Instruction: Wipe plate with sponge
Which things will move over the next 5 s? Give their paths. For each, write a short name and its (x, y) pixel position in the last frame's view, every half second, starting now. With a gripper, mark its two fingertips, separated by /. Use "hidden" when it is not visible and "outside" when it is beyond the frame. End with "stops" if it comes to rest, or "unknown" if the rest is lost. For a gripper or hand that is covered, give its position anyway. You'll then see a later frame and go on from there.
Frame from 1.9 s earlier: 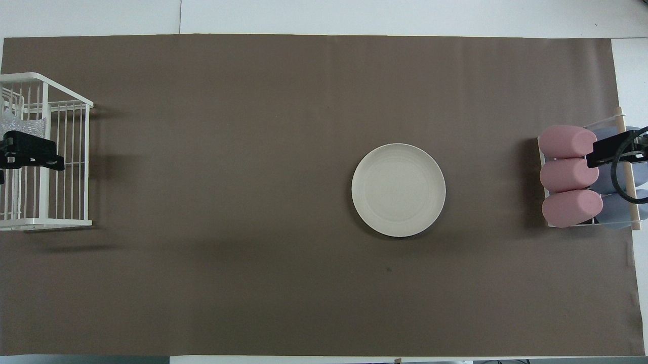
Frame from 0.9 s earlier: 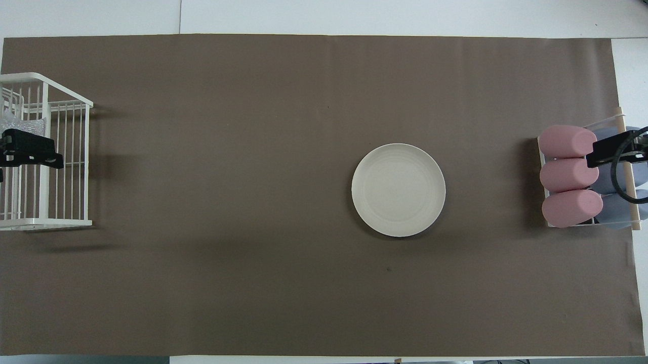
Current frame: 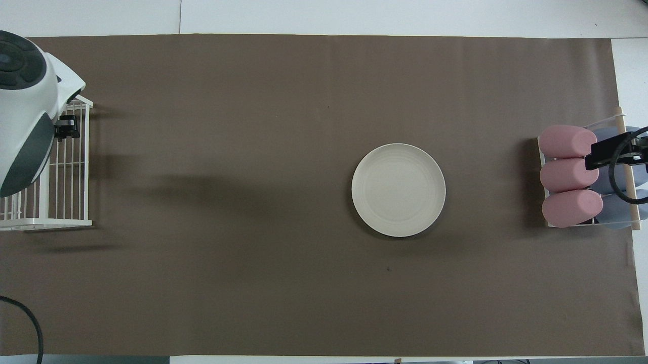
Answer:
silver mesh sponge: hidden hidden hidden hidden hidden hidden hidden (32, 141) (124, 139) (181, 156) (220, 176)
robot's left gripper: (53, 136)/outside (63, 128)/(7, 123) (62, 133)/(8, 129) (49, 138)/(22, 135) (36, 136)/(34, 136) (29, 131)/(27, 131) (7, 114)/(4, 114) (57, 133)/(55, 134) (112, 129)/(111, 130) (166, 147)/(166, 148) (212, 174)/(212, 175)
robot's right gripper: (647, 165)/(590, 162) (587, 183)/(541, 145) (475, 189)/(462, 132) (459, 193)/(463, 137) (469, 198)/(464, 146) (439, 203)/(426, 157) (348, 224)/(339, 176) (351, 183)/(354, 134) (332, 197)/(335, 148) (335, 201)/(337, 152) (335, 202)/(338, 153)

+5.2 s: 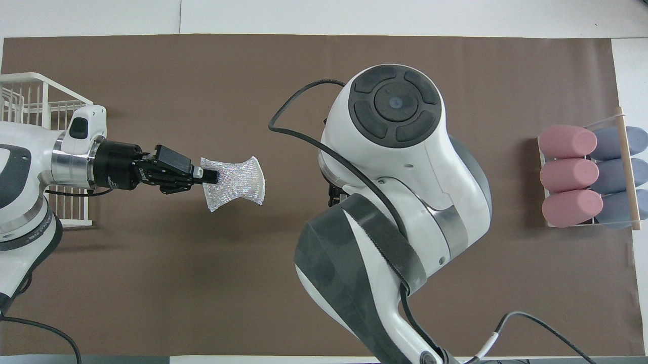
silver mesh sponge: (233, 183) (265, 182) (286, 180) (295, 180) (296, 181) (296, 181) (296, 181) (295, 184) (296, 187) (307, 182) (371, 154)
robot's left gripper: (218, 179)/(218, 180) (246, 177)/(246, 178) (277, 173)/(277, 174) (278, 173)/(279, 174) (277, 173)/(277, 175) (276, 174)/(277, 175) (275, 175)/(276, 176) (275, 177)/(275, 178) (276, 182)/(276, 184) (264, 177)/(268, 195) (227, 176)/(225, 196)
robot's right gripper: (335, 202)/(338, 153) (335, 202)/(338, 153) (330, 208)/(330, 159) (326, 214)/(325, 166) (333, 211)/(322, 163) (322, 194)/(311, 145) (317, 205)/(305, 158) (312, 204)/(306, 177) (310, 193)/(308, 184) (322, 187)/(321, 181) (385, 160)/(385, 155)

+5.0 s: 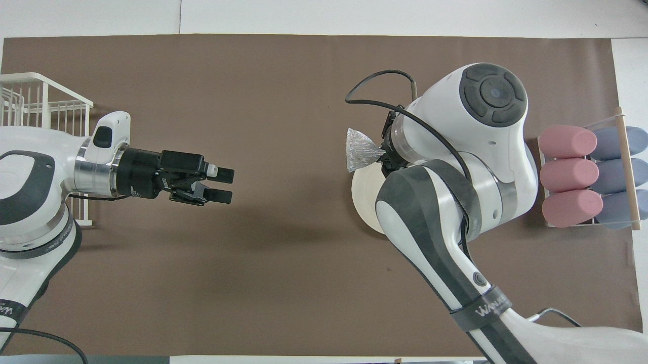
silver mesh sponge: (375, 153) (411, 171) (416, 181) (411, 181) (404, 180) (395, 180) (387, 179) (404, 174) (405, 175) (377, 180) (355, 185)
robot's left gripper: (226, 177)/(223, 196) (196, 180)/(177, 197) (150, 185)/(113, 195) (114, 189)/(63, 192) (89, 190)/(32, 192) (71, 199)/(9, 202) (86, 192)/(28, 196) (88, 181)/(32, 186) (77, 181)/(20, 187) (73, 178)/(15, 186) (72, 171)/(15, 180)
robot's right gripper: (387, 161)/(387, 156) (417, 176)/(417, 171) (423, 184)/(423, 179) (418, 183)/(418, 179) (407, 183)/(408, 179) (382, 188)/(383, 183) (387, 185)/(387, 180) (412, 176)/(413, 171) (417, 176)/(418, 171) (385, 183)/(386, 178) (363, 189)/(363, 185)

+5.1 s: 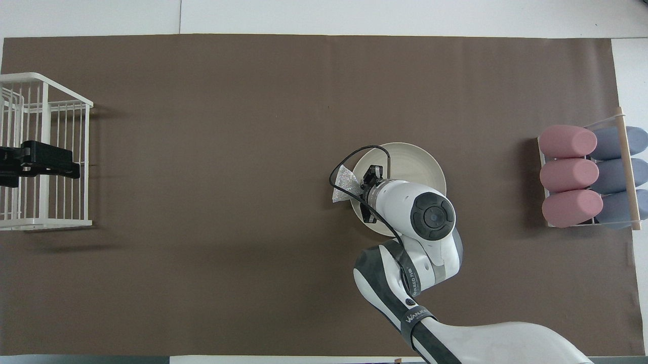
silver mesh sponge: (351, 186) (370, 186) (368, 183) (354, 181) (342, 180) (341, 176) (334, 171) (334, 171) (334, 172) (334, 173) (319, 174)
robot's left gripper: (72, 171)/(15, 180) (73, 170)/(15, 179) (101, 166)/(56, 179) (142, 157)/(119, 178) (185, 166)/(175, 185) (252, 172)/(247, 185) (302, 171)/(293, 185) (320, 168)/(309, 180) (325, 170)/(321, 174) (324, 174)/(323, 175) (313, 177)/(312, 178)
robot's right gripper: (361, 191)/(362, 187) (379, 192)/(379, 187) (379, 195)/(379, 190) (364, 188)/(364, 182) (359, 186)/(358, 180) (354, 182)/(354, 176) (348, 177)/(348, 171) (348, 177)/(348, 171) (348, 177)/(348, 171) (349, 179)/(349, 169) (382, 205)/(376, 161)

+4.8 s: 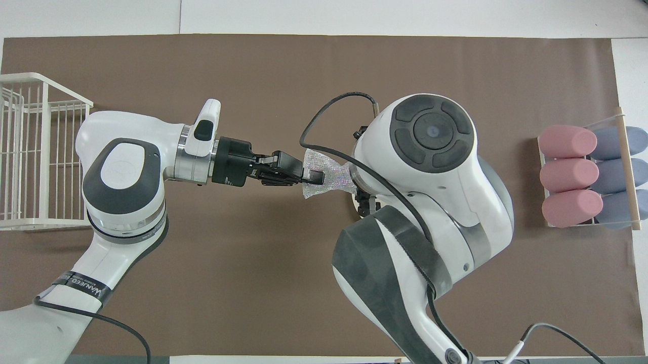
silver mesh sponge: (333, 175) (291, 172) (235, 159) (181, 166) (137, 170) hidden hidden hidden hidden hidden hidden
robot's left gripper: (321, 176)/(320, 177) (276, 172)/(275, 173) (224, 158)/(222, 159) (168, 169)/(165, 169) (87, 159)/(83, 159) (11, 148)/(8, 147) outside (14, 142)/(11, 141) (35, 148)/(21, 144) (59, 152)/(8, 137) (79, 133)/(23, 130)
robot's right gripper: (359, 194)/(358, 161) (457, 209)/(441, 159) (609, 212)/(570, 166) (645, 202)/(590, 181) (626, 195)/(571, 185) (625, 179)/(571, 178) (624, 162)/(570, 167) (647, 160)/(593, 166) (647, 165)/(593, 173) outside/(603, 170) outside/(603, 158)

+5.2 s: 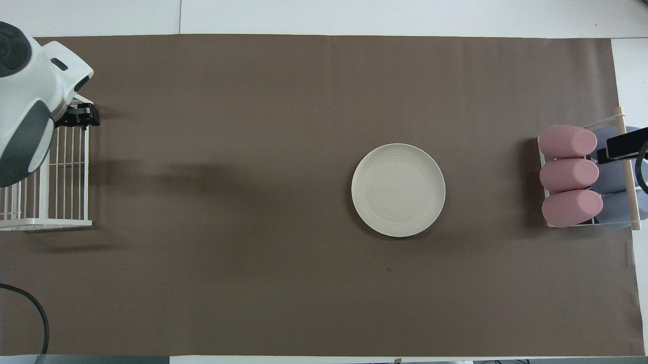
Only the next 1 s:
robot's left gripper: (79, 124)/(22, 127) (51, 118)/outside (58, 166)/outside

